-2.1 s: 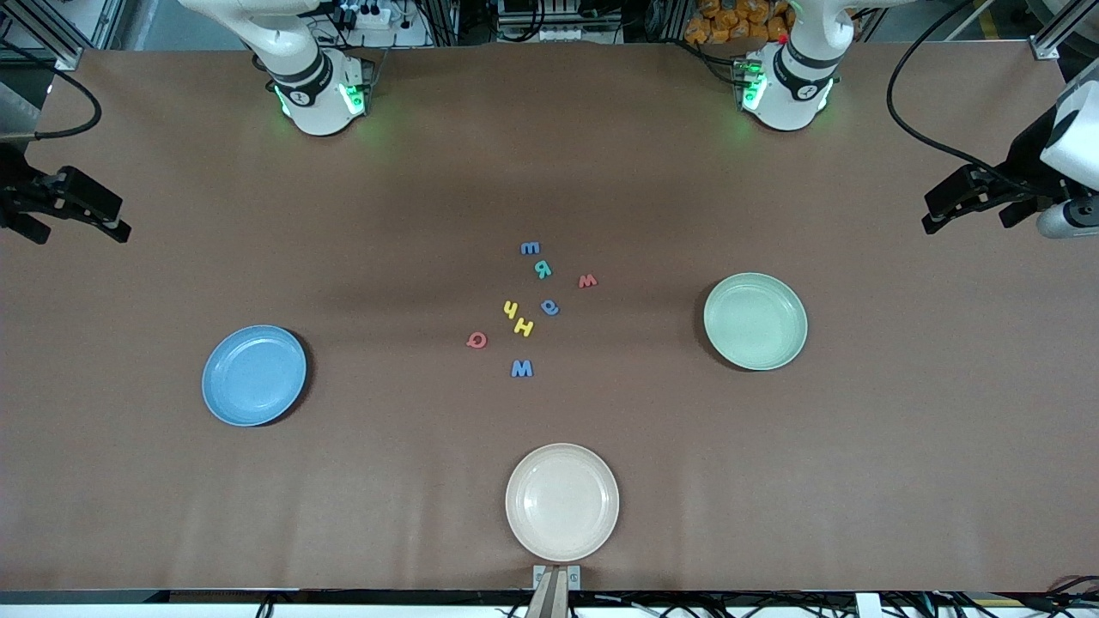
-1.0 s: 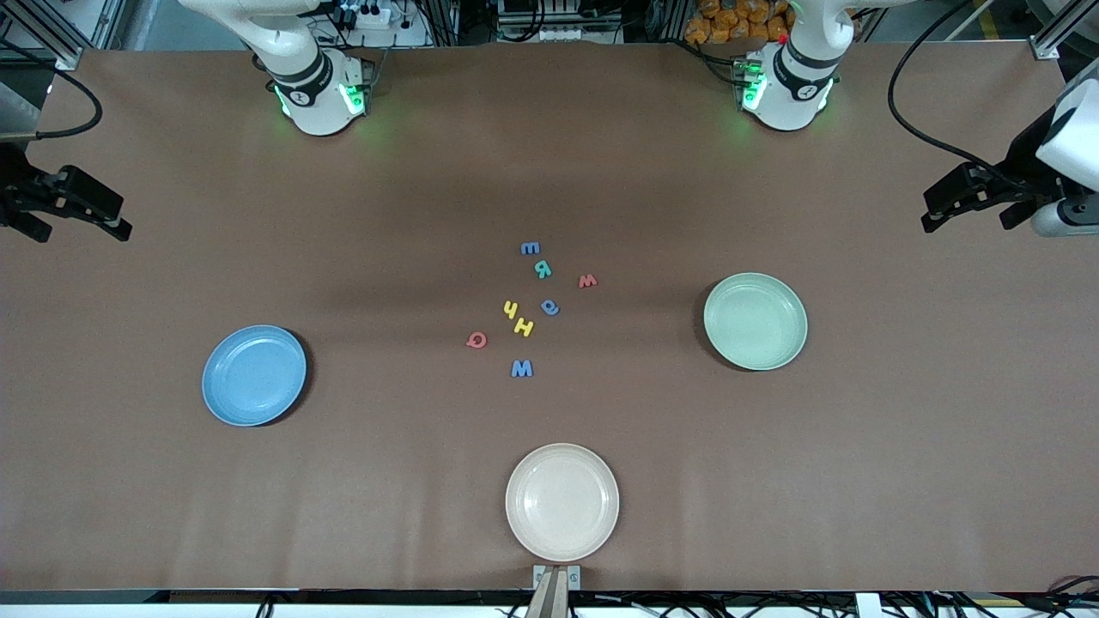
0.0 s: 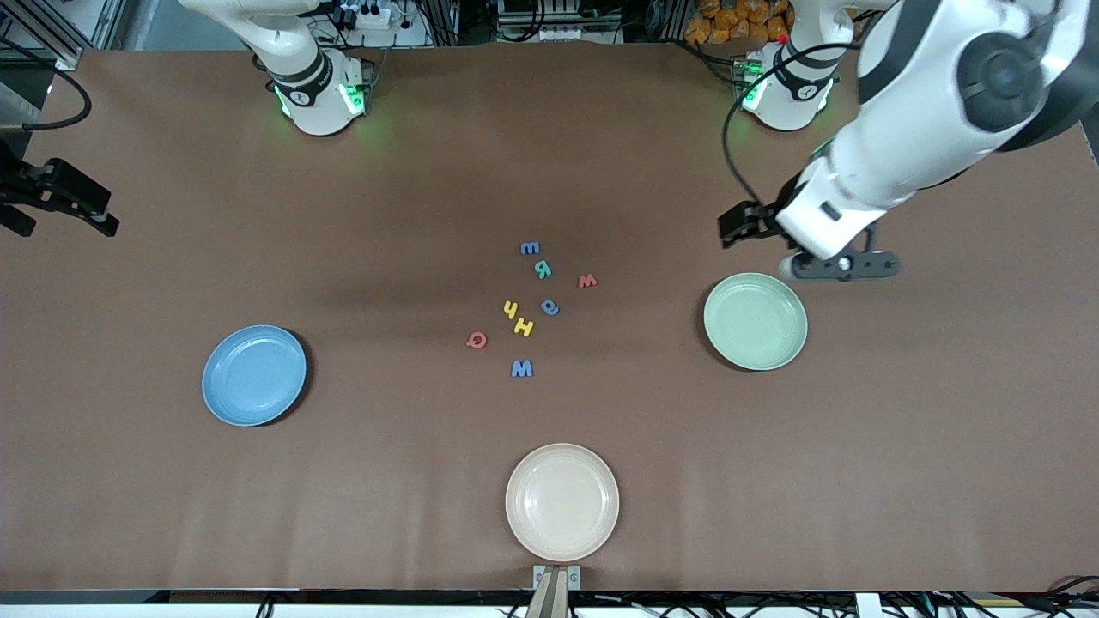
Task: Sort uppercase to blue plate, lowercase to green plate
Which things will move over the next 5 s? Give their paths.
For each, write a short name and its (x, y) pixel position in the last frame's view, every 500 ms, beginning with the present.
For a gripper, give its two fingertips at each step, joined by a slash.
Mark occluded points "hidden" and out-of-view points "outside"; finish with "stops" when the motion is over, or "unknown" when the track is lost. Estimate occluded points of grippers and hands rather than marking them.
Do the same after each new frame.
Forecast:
robot's left gripper: (723, 244)/(783, 243) (618, 265)/(672, 261) (586, 282)/(635, 275) (578, 290)/(623, 281) (569, 286)/(612, 276) (574, 291)/(615, 279) (560, 289)/(600, 277) (563, 284)/(600, 275) (569, 284)/(596, 277) stops
robot's right gripper: (39, 232)/(115, 231) (49, 229)/(124, 228) (94, 265)/(161, 265) (136, 313)/(197, 314) (164, 341)/(221, 341) (191, 350)/(245, 350) (210, 354)/(262, 353) (255, 337)/(306, 332) stops

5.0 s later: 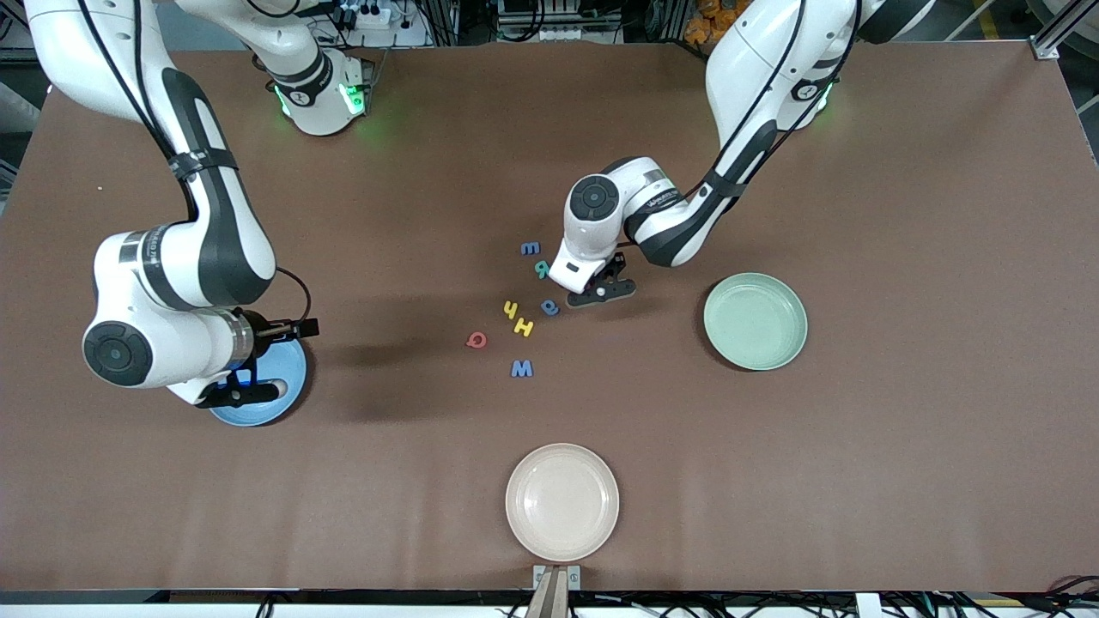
robot's left gripper: (573, 286)/(597, 280) (575, 284)/(594, 279) (577, 283)/(594, 279) (593, 280)/(611, 277) (621, 281)/(641, 279) (678, 276)/(700, 275) (769, 286)/(791, 286) (764, 319)/(785, 319) (744, 315)/(764, 315) (735, 315)/(780, 313) (765, 314)/(816, 308)
robot's right gripper: (262, 332)/(312, 326) (270, 328)/(320, 322) (271, 328)/(321, 321) (275, 327)/(325, 320) (343, 329)/(392, 314) (430, 313)/(476, 290) (492, 296)/(533, 271) (522, 281)/(557, 256) stops

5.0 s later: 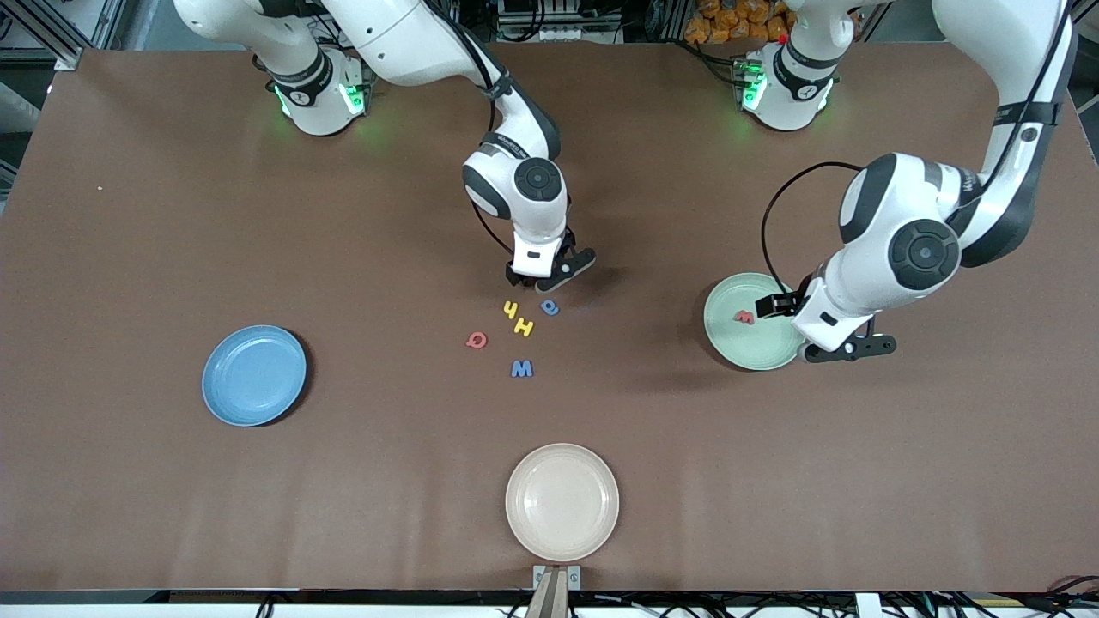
robot's left gripper: (766, 314)/(818, 307) (762, 302)/(816, 295) (746, 292)/(799, 284) (727, 285)/(782, 279) (736, 289)/(793, 282) (729, 289)/(785, 281) (729, 291)/(785, 284) (704, 286)/(763, 282) (632, 281)/(689, 281) (583, 288)/(634, 291) (563, 296)/(610, 297)
robot's right gripper: (524, 280)/(558, 258) (525, 282)/(560, 260) (524, 282)/(559, 260) (524, 281)/(559, 260) (539, 275)/(551, 269) (536, 279)/(547, 273) (496, 322)/(509, 317) (441, 340)/(455, 337) (343, 373)/(358, 370) (252, 386)/(267, 381) (231, 384)/(258, 374)

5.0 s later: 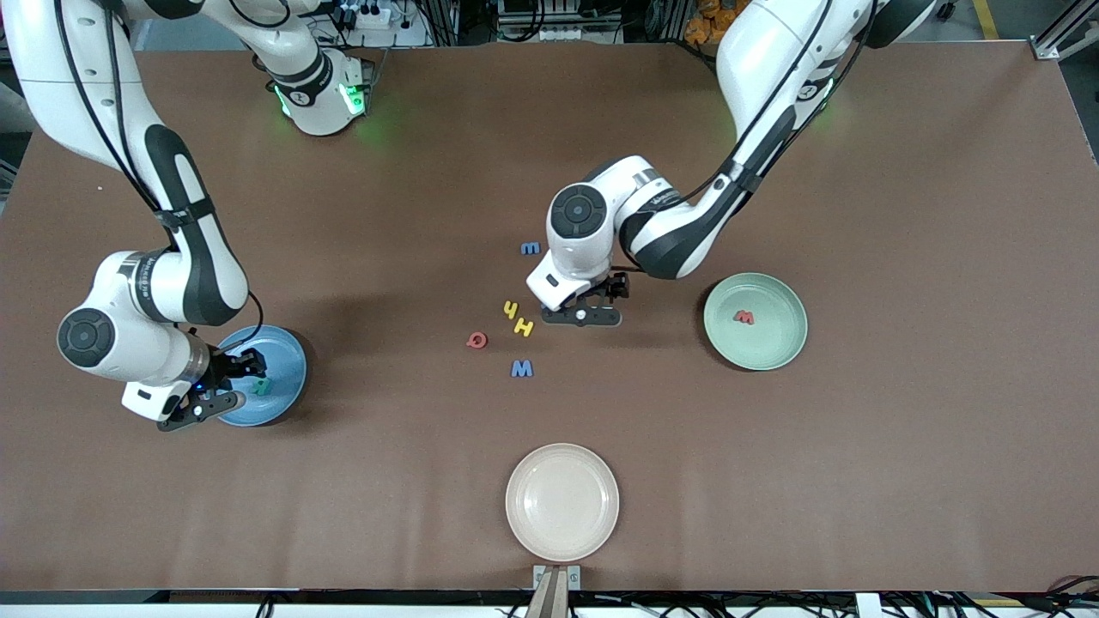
robot's left gripper: (561, 296)/(608, 297) (547, 305)/(592, 307) (530, 314)/(574, 317) (528, 319)/(570, 322) (530, 324)/(567, 327) (528, 312)/(563, 315) (533, 312)/(567, 315) stops

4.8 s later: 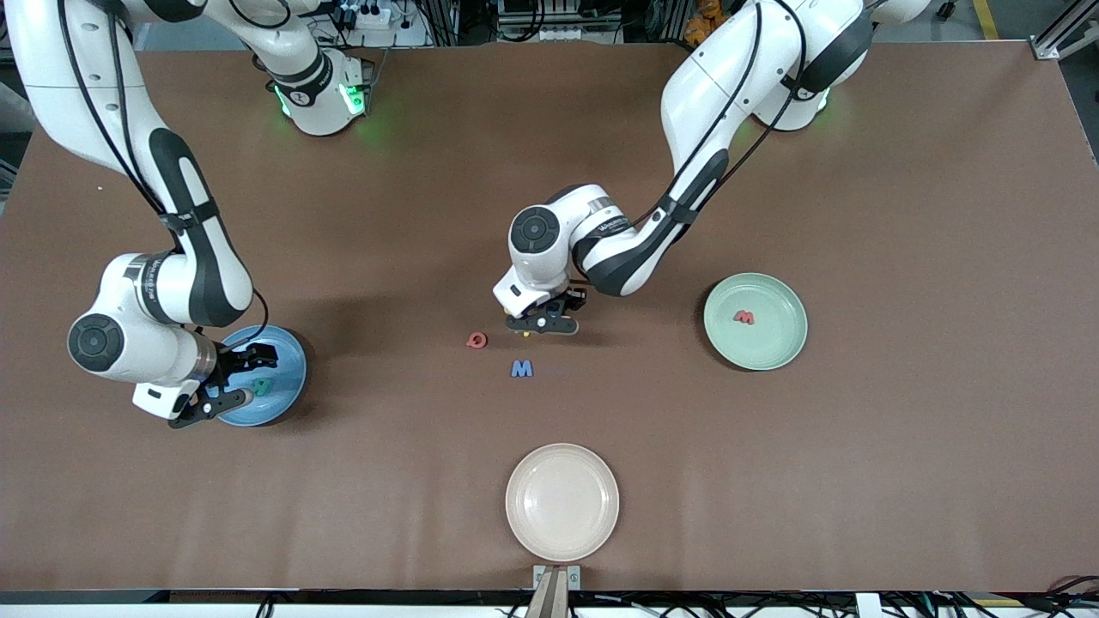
robot's left gripper: (540, 308)/(561, 309) (542, 308)/(559, 309) (538, 314)/(556, 314) (551, 313)/(570, 313) (653, 318)/(675, 319) (762, 310)/(784, 311) (799, 326)/(819, 326) (776, 312)/(794, 312) (761, 308)/(788, 307) (769, 325)/(813, 321) (776, 342)/(824, 334)
robot's right gripper: (227, 381)/(272, 363) (228, 381)/(272, 363) (234, 380)/(278, 362) (273, 374)/(317, 361) (339, 357)/(385, 352) (412, 330)/(457, 336) (479, 317)/(521, 334) (513, 334)/(551, 352) (514, 324)/(554, 341) stops

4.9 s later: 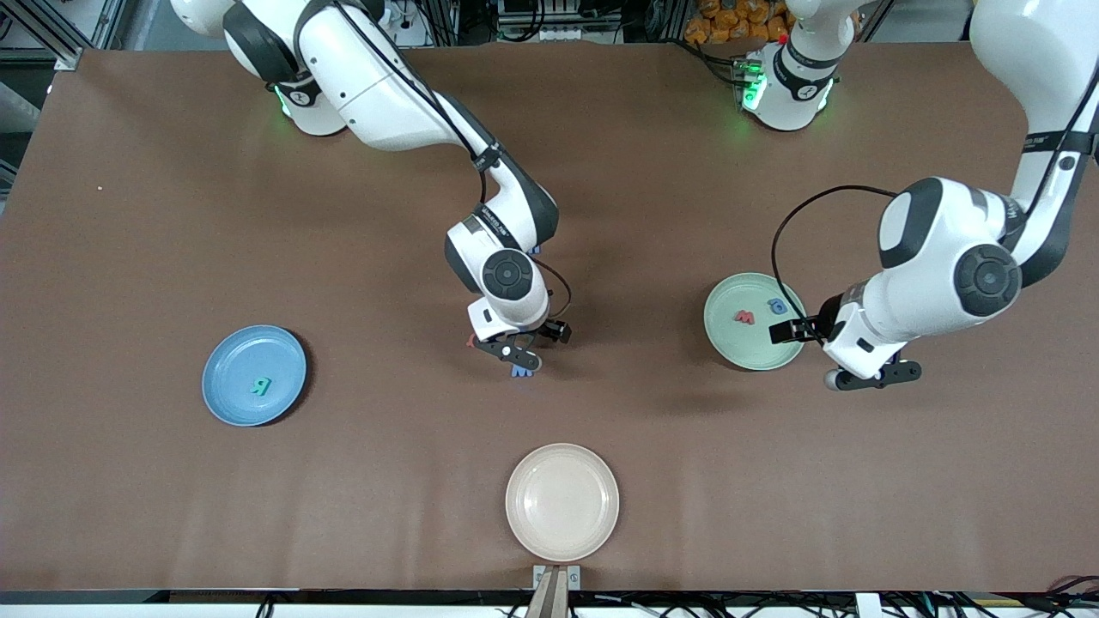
robot's left gripper: (775, 339)/(822, 332) (768, 340)/(817, 331) (723, 329)/(773, 318) (644, 300)/(695, 295) (606, 310)/(655, 307) (564, 321)/(610, 317) (527, 322)/(571, 319) (507, 319)/(548, 319) (491, 318)/(531, 321) (489, 324)/(527, 327) (492, 325)/(523, 328)
robot's right gripper: (515, 320)/(554, 336) (522, 325)/(546, 334) (527, 328)/(541, 333) (497, 341)/(512, 346) (457, 345)/(473, 350) (390, 358)/(407, 358) (326, 372)/(343, 368) (265, 376)/(282, 371) (257, 375)/(272, 368) (242, 374)/(275, 359) (235, 376)/(279, 355)

